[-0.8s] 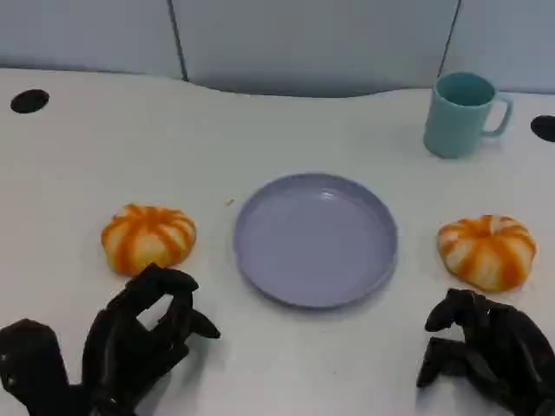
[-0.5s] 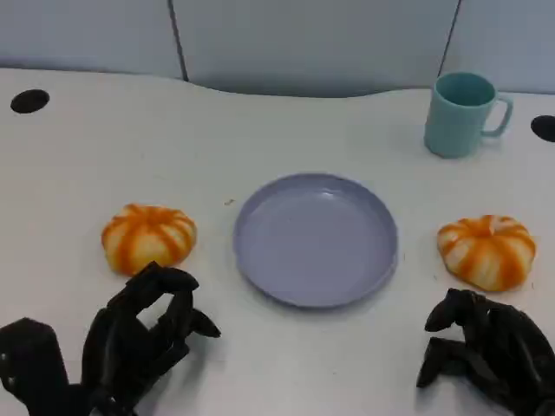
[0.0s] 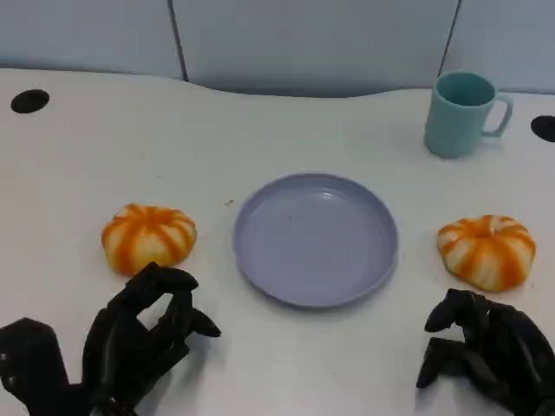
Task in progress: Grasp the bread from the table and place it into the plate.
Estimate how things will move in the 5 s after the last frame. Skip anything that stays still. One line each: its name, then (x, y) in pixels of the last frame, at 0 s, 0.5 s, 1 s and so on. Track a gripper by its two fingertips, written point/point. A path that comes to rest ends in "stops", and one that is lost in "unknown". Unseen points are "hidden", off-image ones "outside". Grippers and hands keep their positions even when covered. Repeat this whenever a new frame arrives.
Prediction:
orange-striped round bread: (148, 239) (148, 239) (148, 239) (148, 239) (148, 239) (150, 239) (149, 240) (149, 240) (148, 237) (149, 235) (170, 212)
left gripper: (218, 334)/(196, 283) (217, 331)/(195, 282) (199, 303)/(193, 225) (179, 279)/(190, 177) (157, 281)/(188, 181) (144, 277)/(176, 195) (143, 274)/(174, 203) (145, 272)/(176, 210) (145, 268)/(177, 212) (143, 262)/(178, 218) (165, 240)/(194, 199)
right gripper: (420, 385)/(428, 328) (420, 385)/(428, 328) (413, 384)/(421, 327) (408, 383)/(415, 327) (406, 382)/(414, 327) (408, 383)/(415, 327) (413, 390)/(420, 334) (418, 399)/(427, 343) (422, 410)/(432, 352) (427, 414)/(438, 356) (426, 410)/(436, 351)

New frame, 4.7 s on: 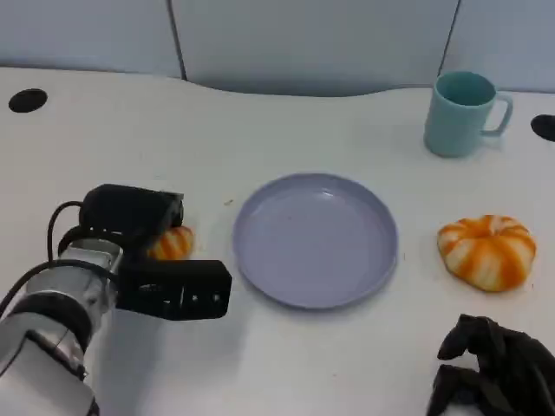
orange-striped round bread: (150, 235) (183, 196) (216, 158) (267, 177) (310, 210) (308, 235) (297, 252) stops
left gripper: (142, 260)/(178, 221) (180, 227)/(205, 185) (218, 194)/(232, 149) (262, 212)/(284, 171) (298, 241)/(330, 205) (293, 259)/(337, 220) (284, 260)/(343, 198) (270, 250)/(300, 193) (256, 239)/(256, 188) (242, 255)/(223, 206) (226, 311)/(204, 257)
right gripper: (429, 414)/(441, 356) (424, 406)/(433, 347) (418, 396)/(426, 338) (417, 394)/(425, 337) (417, 395)/(425, 338) (415, 398)/(424, 341) (413, 399)/(422, 342) (412, 395)/(424, 338) (410, 392)/(426, 334) (409, 391)/(426, 331) (407, 392)/(422, 332)

